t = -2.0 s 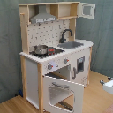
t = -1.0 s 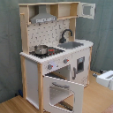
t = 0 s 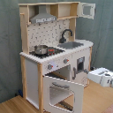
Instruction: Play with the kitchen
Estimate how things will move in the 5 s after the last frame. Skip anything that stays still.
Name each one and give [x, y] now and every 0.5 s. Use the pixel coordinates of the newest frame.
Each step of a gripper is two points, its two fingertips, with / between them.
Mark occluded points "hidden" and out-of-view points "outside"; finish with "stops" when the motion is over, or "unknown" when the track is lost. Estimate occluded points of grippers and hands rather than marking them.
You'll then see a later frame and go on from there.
white robot gripper: [85, 71]/[92, 68] [81, 74]/[88, 72] [79, 79]/[84, 77] [74, 82]/[79, 81] [69, 82]/[74, 83] [67, 83]/[71, 86] [66, 85]/[70, 89] [66, 86]/[71, 92] [67, 88]/[71, 96] [69, 90]/[72, 99] [70, 91]/[72, 100]

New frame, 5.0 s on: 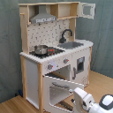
white oven door with window: [62, 98] [62, 98] [62, 98] [63, 97] [63, 94] [63, 91] [62, 90] [61, 89] [60, 88] [59, 87] [57, 87]
white robot gripper: [70, 91]/[72, 100] [71, 90]/[72, 100] [72, 89]/[72, 100] [74, 88]/[74, 99] [75, 83]/[75, 94] [75, 78]/[75, 89] [74, 77]/[74, 87] [73, 75]/[73, 85] [70, 75]/[71, 85] [67, 74]/[69, 84] [65, 72]/[67, 82]

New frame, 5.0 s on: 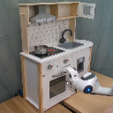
white robot gripper: [65, 72]/[67, 82] [69, 72]/[70, 82] [71, 72]/[72, 81] [72, 72]/[74, 81] [72, 70]/[74, 79] [72, 69]/[74, 77] [73, 66]/[76, 74] [74, 68]/[78, 73] [74, 69]/[79, 72] [74, 70]/[79, 71] [74, 68]/[79, 70]

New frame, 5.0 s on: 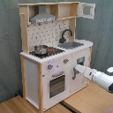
white robot gripper: [74, 68]/[79, 70] [75, 65]/[80, 67] [77, 61]/[81, 63] [77, 60]/[81, 63] [77, 59]/[81, 62] [74, 59]/[79, 62] [71, 59]/[76, 62] [68, 59]/[73, 62] [64, 59]/[69, 62] [63, 59]/[67, 62] [64, 60]/[67, 62]

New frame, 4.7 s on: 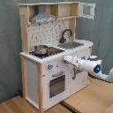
white robot gripper: [63, 59]/[67, 62] [64, 60]/[67, 62] [64, 61]/[67, 61] [64, 61]/[68, 61] [64, 62]/[68, 60] [64, 62]/[68, 60] [65, 63]/[68, 60] [65, 63]/[68, 59] [65, 63]/[68, 59] [64, 63]/[69, 59] [63, 63]/[69, 59]

